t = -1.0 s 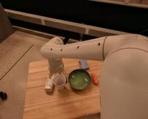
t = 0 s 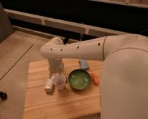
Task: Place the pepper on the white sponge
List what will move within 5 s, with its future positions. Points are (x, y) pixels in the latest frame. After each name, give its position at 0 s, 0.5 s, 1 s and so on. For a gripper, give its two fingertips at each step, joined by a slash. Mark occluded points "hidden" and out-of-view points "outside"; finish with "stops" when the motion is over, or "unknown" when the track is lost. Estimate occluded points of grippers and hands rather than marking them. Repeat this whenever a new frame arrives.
robot's right gripper: (51, 78)/(66, 77) (51, 78)/(66, 77) (51, 78)/(66, 77) (56, 71)/(70, 67) (62, 65)/(75, 61) (75, 65)/(89, 63) (86, 62)/(99, 62) (87, 64)/(101, 63) (91, 67)/(104, 69) (94, 71)/(107, 75) (94, 71)/(106, 75)

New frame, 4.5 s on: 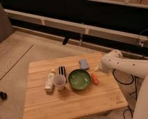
orange-red pepper: (95, 79) (95, 79) (95, 79) (95, 79) (95, 79) (95, 79) (97, 80) (99, 79) (105, 72) (100, 65) (90, 59)
robot's right gripper: (94, 71)/(107, 75) (94, 71)/(106, 75) (94, 77)/(106, 80) (95, 77)/(106, 80) (93, 75)/(104, 77) (92, 77)/(103, 79) (94, 77)/(99, 78) (96, 77)/(97, 77) (105, 69)/(105, 69) (100, 62)/(101, 62) (89, 56)/(90, 56)

